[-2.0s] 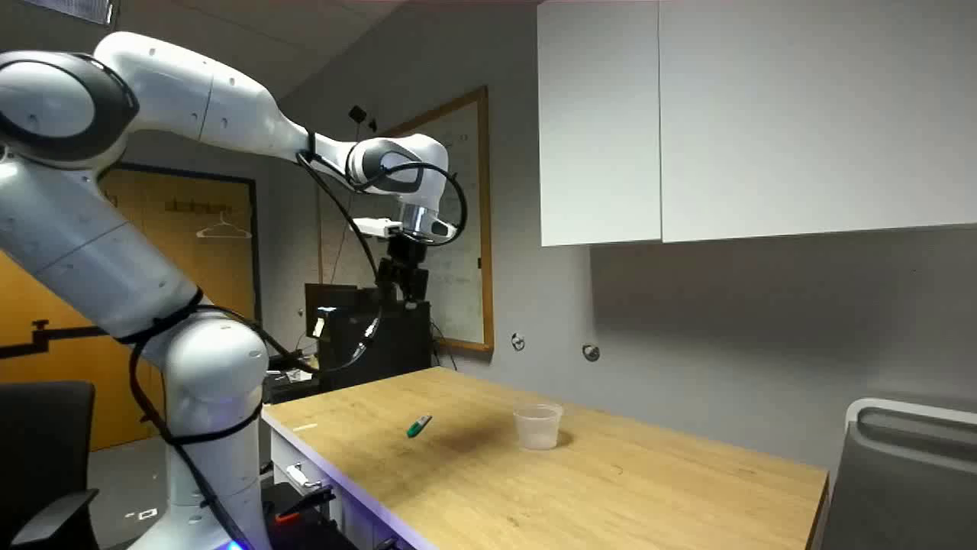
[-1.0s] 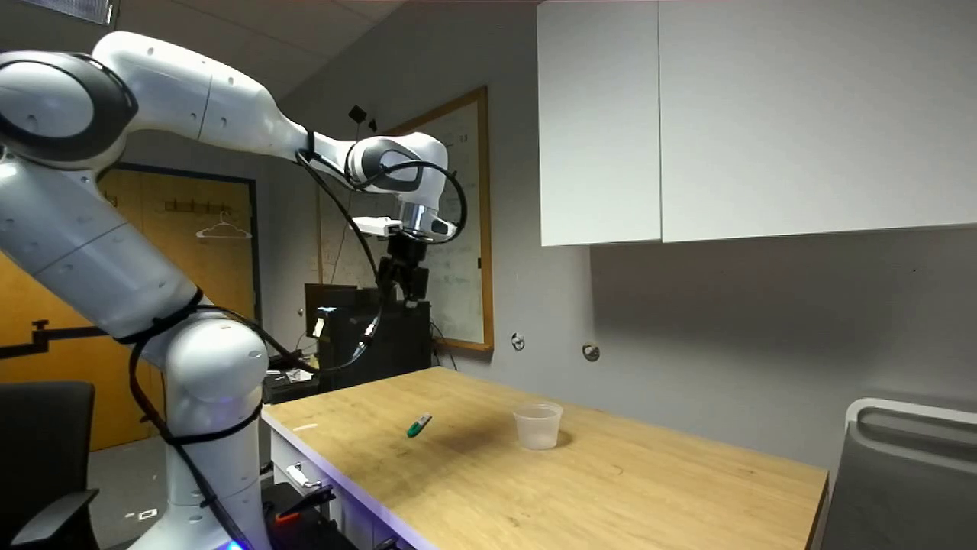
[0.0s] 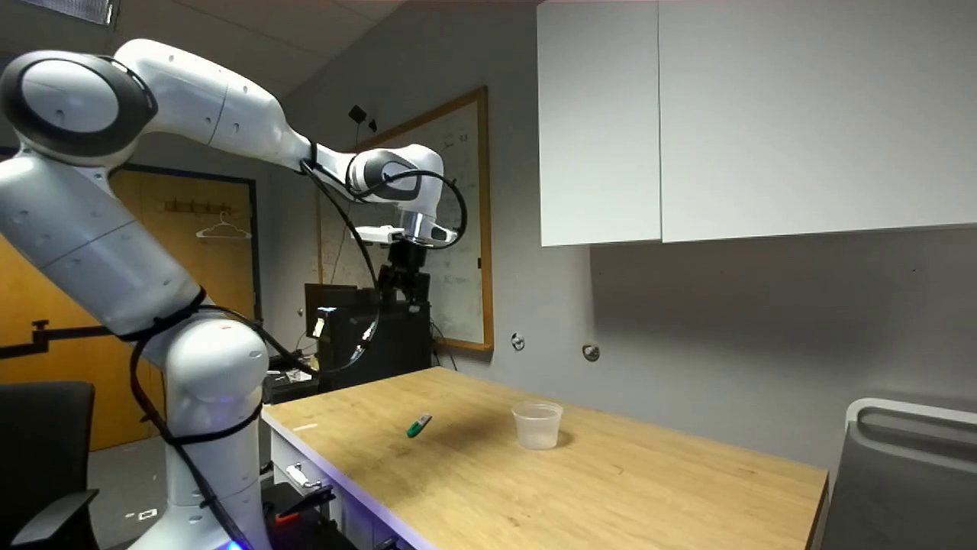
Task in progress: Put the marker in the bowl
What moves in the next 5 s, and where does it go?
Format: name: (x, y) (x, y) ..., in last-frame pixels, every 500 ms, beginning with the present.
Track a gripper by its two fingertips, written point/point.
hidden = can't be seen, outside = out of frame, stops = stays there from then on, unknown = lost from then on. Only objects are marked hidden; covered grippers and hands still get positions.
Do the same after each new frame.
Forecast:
gripper: (409, 323)/(386, 314) (411, 328)/(385, 322) (414, 341)/(387, 336) (422, 361)/(394, 354) (429, 386)/(401, 377) (427, 420)/(397, 410) (420, 434)/(393, 425) (415, 427)/(405, 425) (418, 393)/(417, 393) (429, 390)/(411, 385) (429, 407)/(398, 398)

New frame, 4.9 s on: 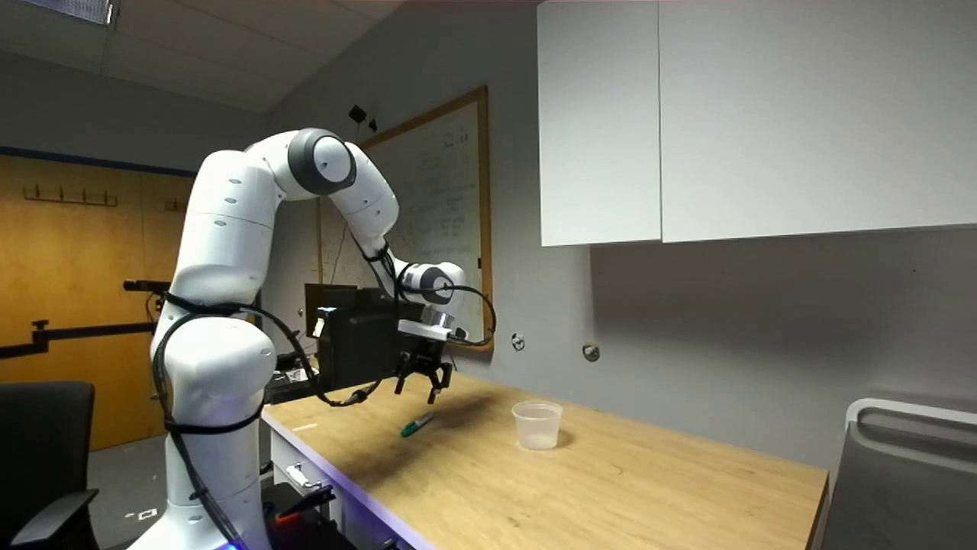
green marker: (417, 426) (417, 426) (417, 426) (412, 425) (420, 409) (429, 392) (448, 350) (488, 331) (505, 349) (511, 370) (522, 371)
gripper: (430, 402)/(400, 394) (425, 420)/(394, 409) (420, 431)/(391, 420) (413, 430)/(401, 426) (413, 428)/(406, 426) (424, 412)/(417, 409) (447, 353)/(440, 352) (488, 330)/(481, 329) (507, 362)/(500, 361) (505, 382)/(498, 380) (520, 378)/(513, 377)

